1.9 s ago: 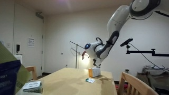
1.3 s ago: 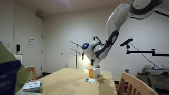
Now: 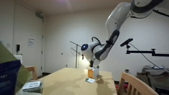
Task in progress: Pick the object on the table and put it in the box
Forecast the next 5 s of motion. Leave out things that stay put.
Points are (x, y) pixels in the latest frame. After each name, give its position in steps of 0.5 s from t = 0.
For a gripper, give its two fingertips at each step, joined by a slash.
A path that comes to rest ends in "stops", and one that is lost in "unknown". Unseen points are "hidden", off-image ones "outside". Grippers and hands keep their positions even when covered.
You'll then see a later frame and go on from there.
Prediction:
gripper: (95, 66)/(95, 66) (94, 68)/(94, 68) (94, 69)/(94, 69) (93, 69)/(93, 69) (95, 68)/(95, 68) (95, 68)/(95, 68) (95, 68)/(95, 68) (95, 68)/(95, 68) (96, 67)/(96, 67) (98, 66)/(98, 66) (100, 67)/(99, 67)

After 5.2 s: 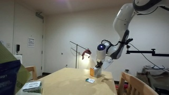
gripper: (100, 68)/(100, 68) (100, 68)/(100, 68) (102, 68)/(101, 68) (100, 66)/(100, 66) (94, 64)/(94, 64) (96, 63)/(96, 63) (96, 63)/(96, 63) (97, 67)/(97, 67) (96, 67)/(96, 67) (93, 68)/(93, 68) (91, 69)/(91, 69)

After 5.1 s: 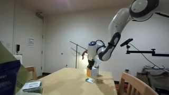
green and white tea packet: hidden hidden hidden hidden hidden (87, 66) (88, 64) (89, 63) (90, 62) (92, 65) (95, 68)
gripper: (91, 69)/(91, 69) (89, 69)/(89, 69) (89, 69)/(89, 69) (89, 69)/(89, 69) (88, 69)/(88, 69) (88, 67)/(88, 67) (91, 64)/(91, 64) (91, 64)/(91, 64) (92, 62)/(92, 62) (96, 64)/(96, 64) (98, 67)/(98, 67)

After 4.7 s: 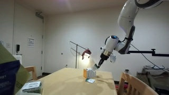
green and white tea packet: (95, 68) (94, 69) (98, 74) (99, 75) (99, 72) (98, 65) (98, 60) (98, 61) (99, 63) (98, 62) (97, 62)
gripper: (98, 67)/(98, 67) (98, 67)/(98, 67) (102, 73)/(102, 73) (103, 75)/(103, 75) (102, 71)/(102, 71) (102, 63)/(102, 63) (101, 60)/(101, 60) (101, 61)/(101, 61) (102, 64)/(102, 64) (100, 61)/(100, 61) (100, 62)/(100, 62)

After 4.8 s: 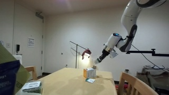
green and white tea packet: (97, 61) (97, 62) (97, 64) (97, 65) (96, 66) (95, 67) (94, 68) (93, 66) (93, 64) (95, 63) (93, 63)
gripper: (100, 61)/(100, 61) (100, 62)/(100, 62) (100, 65)/(100, 65) (100, 65)/(100, 65) (99, 64)/(99, 64) (98, 66)/(98, 66) (96, 68)/(96, 68) (96, 67)/(95, 67) (95, 64)/(95, 64) (98, 64)/(98, 64) (97, 63)/(97, 63)

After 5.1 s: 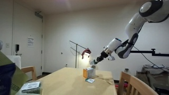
green and white tea packet: (93, 63) (87, 60) (90, 61) (95, 62) (97, 64) (97, 63) (97, 62) (97, 62) (96, 63) (95, 63) (95, 64)
gripper: (96, 63)/(96, 63) (90, 61)/(90, 61) (97, 63)/(97, 63) (100, 61)/(100, 61) (100, 64)/(100, 64) (100, 62)/(100, 62) (100, 62)/(100, 62) (100, 62)/(100, 62) (99, 62)/(99, 62) (98, 63)/(98, 63) (98, 63)/(98, 63)

